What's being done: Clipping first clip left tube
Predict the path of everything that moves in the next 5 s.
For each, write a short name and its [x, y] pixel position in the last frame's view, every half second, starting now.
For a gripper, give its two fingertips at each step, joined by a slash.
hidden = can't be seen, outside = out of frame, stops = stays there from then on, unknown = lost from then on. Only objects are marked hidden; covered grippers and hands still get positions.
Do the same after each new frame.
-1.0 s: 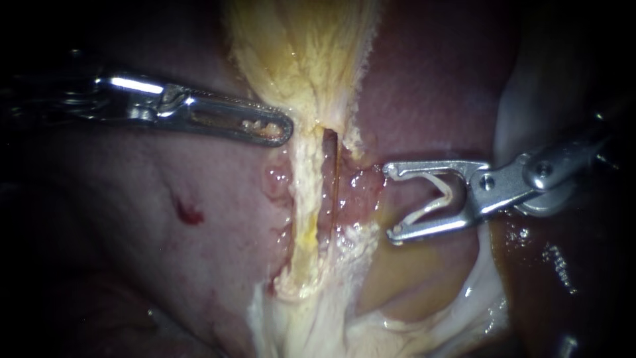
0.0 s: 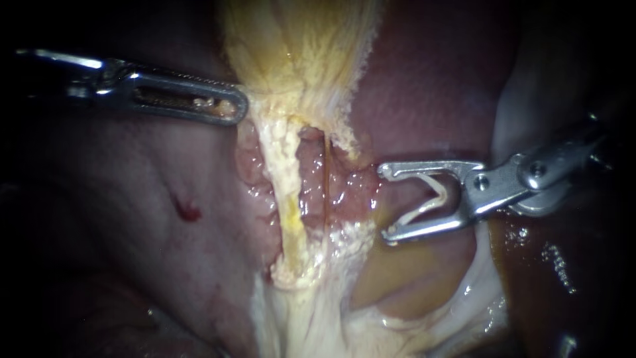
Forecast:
white surgical clip: [419, 198] [373, 216] [337, 231] [335, 220] [328, 222] [306, 239] [287, 248] [280, 255] [279, 271] [282, 278] [281, 279]
thick pale yellow tube (cystic duct): [286, 196] [285, 196] [285, 196] [286, 196] [286, 196] [285, 195] [279, 193] [277, 195] [274, 202] stops
right gripper: [380, 170]/[384, 238] [334, 190]/[337, 257] [302, 211]/[305, 271] [302, 199]/[303, 256] [298, 201]/[297, 257] [278, 217]/[276, 275] [253, 231]/[258, 288] [241, 238]/[249, 293] [237, 253]/[249, 310] [238, 260]/[253, 317] [236, 267]/[248, 313]

